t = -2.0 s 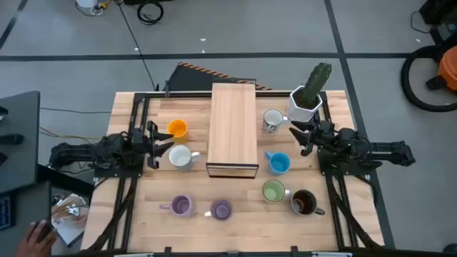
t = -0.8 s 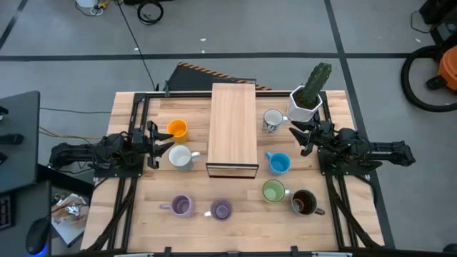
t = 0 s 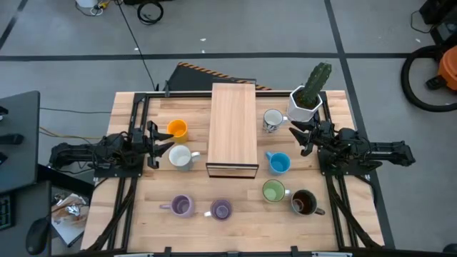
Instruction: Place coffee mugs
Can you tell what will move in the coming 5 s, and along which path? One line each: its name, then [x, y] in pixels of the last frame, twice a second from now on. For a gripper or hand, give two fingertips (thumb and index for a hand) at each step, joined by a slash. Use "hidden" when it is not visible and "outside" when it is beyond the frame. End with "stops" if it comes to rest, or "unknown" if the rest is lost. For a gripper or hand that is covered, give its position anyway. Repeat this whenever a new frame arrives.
robot's left gripper: [174, 136]/[175, 142] [174, 136]/[174, 142] [176, 137]/[176, 141] [176, 142]/[177, 146] [166, 135]/[169, 140] [163, 140]/[167, 144] [161, 140]/[166, 143] [161, 132]/[164, 137] [158, 133]/[163, 139] stops
robot's right gripper: [289, 127]/[291, 122] [295, 119]/[297, 114] [301, 116]/[303, 110] [284, 126]/[286, 119] [273, 130]/[274, 122] [263, 135]/[263, 127] [259, 132]/[259, 124] [259, 130]/[259, 123] [258, 133]/[258, 126] [259, 124]/[260, 116] [257, 117]/[257, 109]

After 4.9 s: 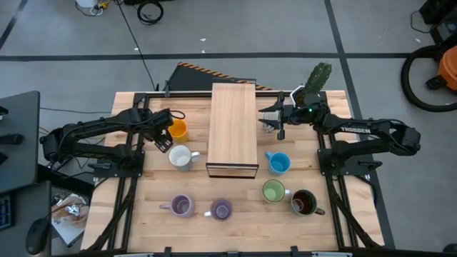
yellow mug: [177, 131] [177, 131] [177, 131] [177, 131] [178, 130] [179, 130] [180, 128] [182, 122] [189, 112] [200, 101] [210, 89]
robot's left gripper: [158, 136]/[163, 141] [158, 136]/[163, 141] [157, 134]/[161, 140] [163, 131]/[166, 137] [168, 131]/[170, 136] [170, 134]/[171, 136] [169, 133]/[170, 135] [170, 125]/[171, 128] [176, 111]/[177, 114] [186, 98]/[186, 100] [200, 85]/[200, 88]

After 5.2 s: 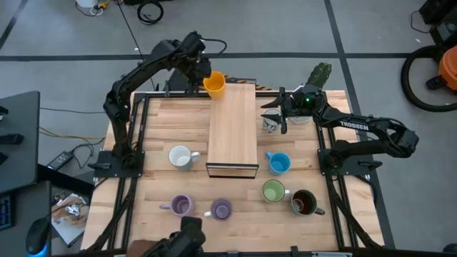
yellow mug: [214, 84] [217, 84] [219, 84] [221, 84] stops
hand on the left: [160, 251]/[159, 242] [166, 243]/[168, 233] [167, 245]/[169, 234] [169, 246]/[171, 235] [168, 244]/[172, 233] [166, 247]/[170, 237] outside outside outside outside outside
robot's left gripper: [203, 84]/[203, 86] [206, 83]/[206, 86] [208, 83]/[208, 85] [210, 81]/[209, 87] [210, 78]/[209, 84] [213, 73]/[213, 80] [205, 66]/[207, 75] [208, 100]/[208, 105] [201, 105]/[202, 111] [195, 124]/[196, 130] [193, 129]/[194, 135]
robot's right gripper: [261, 114]/[261, 107] [260, 116]/[260, 109] [260, 116]/[260, 109] [260, 116]/[260, 109] [260, 116]/[260, 109] [260, 116]/[260, 109] [260, 116]/[260, 109] [261, 114]/[261, 107] [258, 110]/[259, 104] [267, 114]/[270, 108] [278, 124]/[279, 117]

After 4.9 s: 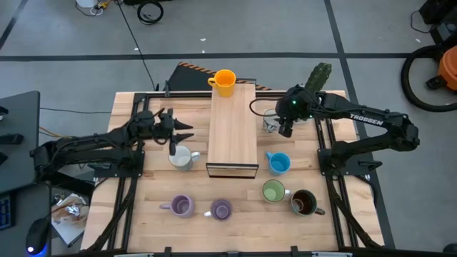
robot's right gripper: [275, 120]/[277, 114] [275, 121]/[276, 115] [280, 123]/[282, 117] [283, 124]/[284, 117] [288, 126]/[290, 120] [285, 125]/[287, 119] [283, 125]/[284, 118] [281, 129]/[282, 123] [278, 129]/[281, 123] [277, 126]/[278, 124] [278, 125]/[279, 123]

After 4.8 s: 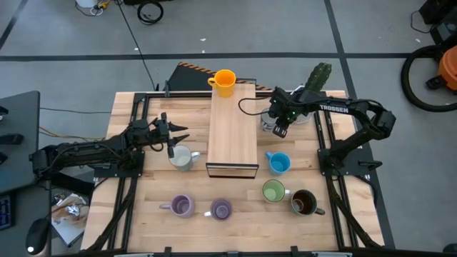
black-and-white patterned mug: [271, 120] [270, 120] [269, 112] [271, 98] [262, 87] [253, 85] [249, 85] stops
robot's right gripper: [278, 125]/[279, 123] [278, 125]/[279, 123] [278, 117]/[279, 115] [281, 102]/[282, 99] [271, 92]/[271, 89] [259, 89]/[259, 87] [257, 89]/[257, 87] [255, 89]/[255, 84] [256, 88]/[256, 83] [257, 89]/[257, 81] [259, 89]/[260, 78]

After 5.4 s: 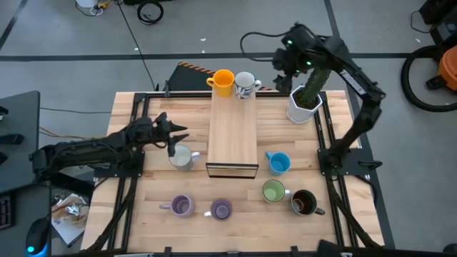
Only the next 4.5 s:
robot's left gripper: [188, 129]/[189, 134] [186, 139]/[188, 145] [182, 148]/[184, 154] [173, 141]/[176, 145] [170, 145]/[174, 148] [172, 153]/[176, 156] [172, 156]/[174, 158] [173, 157]/[174, 158] [177, 152]/[177, 153] [179, 144]/[179, 145]
robot's right gripper: [273, 83]/[277, 72] [279, 103]/[283, 92] [275, 112]/[278, 100] [268, 114]/[271, 103] [266, 121]/[268, 109] stops

